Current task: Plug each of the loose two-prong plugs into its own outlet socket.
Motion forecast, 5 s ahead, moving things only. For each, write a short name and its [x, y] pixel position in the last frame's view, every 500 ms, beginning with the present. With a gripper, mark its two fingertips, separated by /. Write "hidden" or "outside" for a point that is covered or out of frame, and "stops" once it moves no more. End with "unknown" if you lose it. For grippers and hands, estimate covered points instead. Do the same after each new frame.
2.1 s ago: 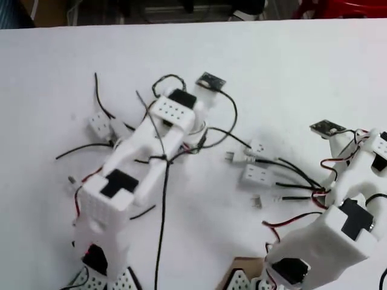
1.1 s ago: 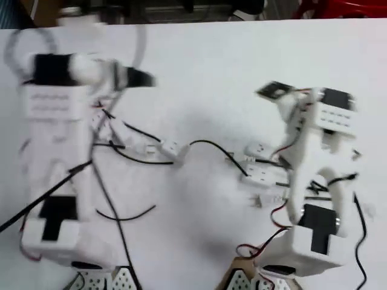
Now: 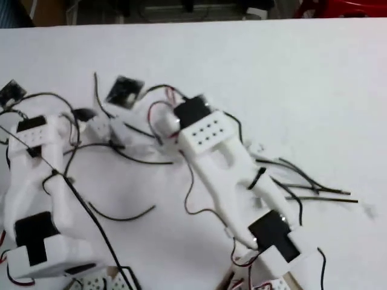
white outlet socket with black cord: [101, 126] [101, 126] [112, 122] [122, 119] [133, 115] stops
white outlet socket with black cord: [121, 130] [121, 130] [116, 126] [112, 123] [108, 120] stops
white two-prong plug with black cord: [142, 149] [142, 149] [147, 143] [153, 136] [158, 129] stops
white two-prong plug with black cord: hidden [240, 158] hidden hidden hidden [240, 158] [240, 158] [240, 158] [240, 158] [238, 159] [230, 161]
right gripper: [162, 147]/[184, 133] [164, 163]/[179, 149] [178, 137]/[191, 125] [191, 111]/[204, 101] [204, 85]/[216, 77] [209, 79]/[243, 48] [282, 57]/[314, 39] [284, 117]/[301, 93] [273, 153]/[279, 132] [263, 156]/[265, 139] [247, 156]/[248, 138]

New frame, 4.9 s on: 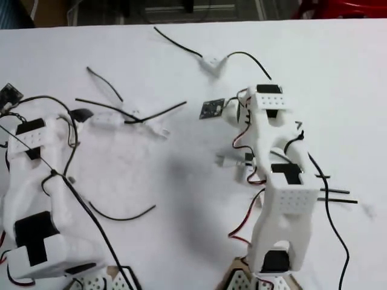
white outlet socket with black cord: hidden hidden hidden hidden hidden hidden [209, 147] [209, 143] [213, 143] [231, 143] [230, 144]
white two-prong plug with black cord: [230, 161] [229, 161] hidden hidden [230, 159] [231, 159] [231, 159] [231, 159] [231, 159] [241, 163] [241, 163]
right gripper: [249, 159]/[249, 140] [240, 143]/[241, 127] [204, 168]/[198, 150] [192, 173]/[186, 155] [206, 148]/[209, 133] [200, 141]/[209, 129] [203, 142]/[213, 133] [198, 136]/[210, 128] [202, 138]/[215, 131] [224, 137]/[238, 133] [223, 133]/[240, 129]

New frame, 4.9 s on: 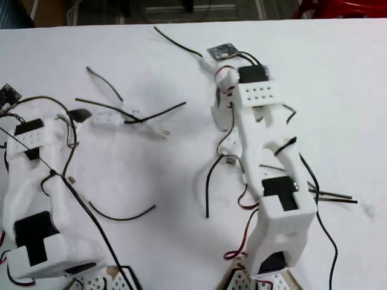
white outlet socket with black cord: [230, 144] [230, 144] [219, 138] [201, 138] [173, 147] [178, 149] [183, 151] stops
left gripper: [92, 114]/[54, 139] [92, 114]/[54, 139] [92, 114]/[54, 139] [92, 114]/[54, 139] [92, 114]/[54, 139] [92, 114]/[54, 139] [92, 114]/[54, 139] [92, 114]/[54, 139] [103, 112]/[64, 135] [145, 92]/[97, 108] [172, 105]/[133, 109]
right gripper: [224, 131]/[241, 127] [218, 138]/[238, 138] [208, 136]/[227, 134] [190, 138]/[209, 134] [160, 146]/[180, 140] [168, 144]/[188, 139] [177, 142]/[196, 137] [249, 91]/[269, 93] [301, 69]/[317, 79] [304, 48]/[320, 57] [304, 48]/[320, 57]

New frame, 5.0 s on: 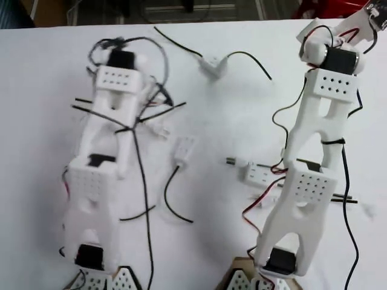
white outlet socket with black cord: hidden hidden hidden [108, 123] hidden hidden hidden hidden [82, 145] [86, 143] [86, 143]
white two-prong plug with black cord: [158, 129] [157, 131] [156, 133] [155, 135] [160, 130] [164, 124] hidden [73, 151] [64, 167] [62, 176] hidden
left gripper: [172, 105]/[133, 109] [168, 114]/[137, 115] [163, 123]/[140, 120] [159, 130]/[146, 124] [166, 126]/[154, 121] [171, 122]/[160, 118] [129, 125]/[119, 124] [92, 151]/[82, 150] [68, 181]/[59, 179] [76, 193]/[54, 187] [76, 193]/[53, 189]
right gripper: [304, 48]/[320, 57] [303, 48]/[319, 56] [301, 47]/[317, 56] [300, 47]/[316, 56] [300, 47]/[316, 56] [300, 47]/[316, 56] [298, 47]/[315, 56] [294, 47]/[310, 55] [287, 46]/[304, 54] [287, 46]/[304, 54] [279, 46]/[296, 54]

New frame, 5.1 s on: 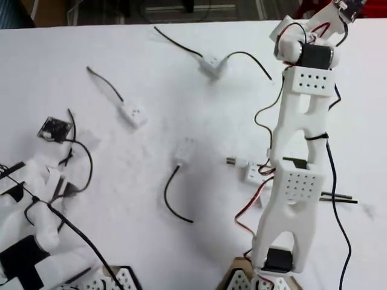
white outlet socket with black cord: [86, 143] [88, 145] [89, 146] [96, 150] [101, 152] stops
white two-prong plug with black cord: hidden hidden hidden hidden hidden [57, 123] [55, 140] [65, 158] [75, 168] stops
white two-prong plug with black cord: hidden hidden hidden hidden hidden [80, 128] hidden hidden [86, 174] stops
left gripper: [76, 193]/[53, 190] [71, 194]/[62, 191] [72, 192]/[64, 188] [73, 190]/[65, 187] [67, 160]/[59, 159] [62, 122]/[53, 126] [61, 133]/[51, 139] [70, 153]/[62, 156] [79, 163]/[71, 165] [79, 160]/[71, 163] [78, 156]/[71, 159]

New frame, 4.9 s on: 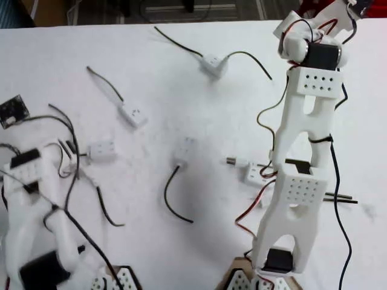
white two-prong plug with black cord: [76, 166] [76, 166] [76, 166] [75, 167] [73, 169] [73, 169] [73, 169] [69, 165] [62, 159] [54, 155] hidden
white two-prong plug with black cord: [88, 175] [88, 175] [88, 175] [87, 175] [86, 176] [86, 176] [86, 176] [81, 177] [71, 179] [62, 180] hidden
left gripper: [77, 156]/[71, 159] [82, 158]/[75, 161] [86, 160]/[78, 163] [82, 162]/[75, 165] [77, 164]/[69, 166] [75, 165]/[68, 167] [80, 166]/[72, 168] [77, 166]/[69, 168] [69, 166]/[62, 168] [60, 164]/[53, 166] outside
right gripper: [282, 42]/[298, 50] [282, 42]/[298, 50] [282, 42]/[298, 50] [282, 42]/[298, 50] [282, 42]/[298, 50] [282, 42]/[298, 50] [282, 42]/[298, 50] [282, 42]/[298, 50] [282, 42]/[298, 50] [282, 42]/[298, 50] [274, 42]/[290, 48]

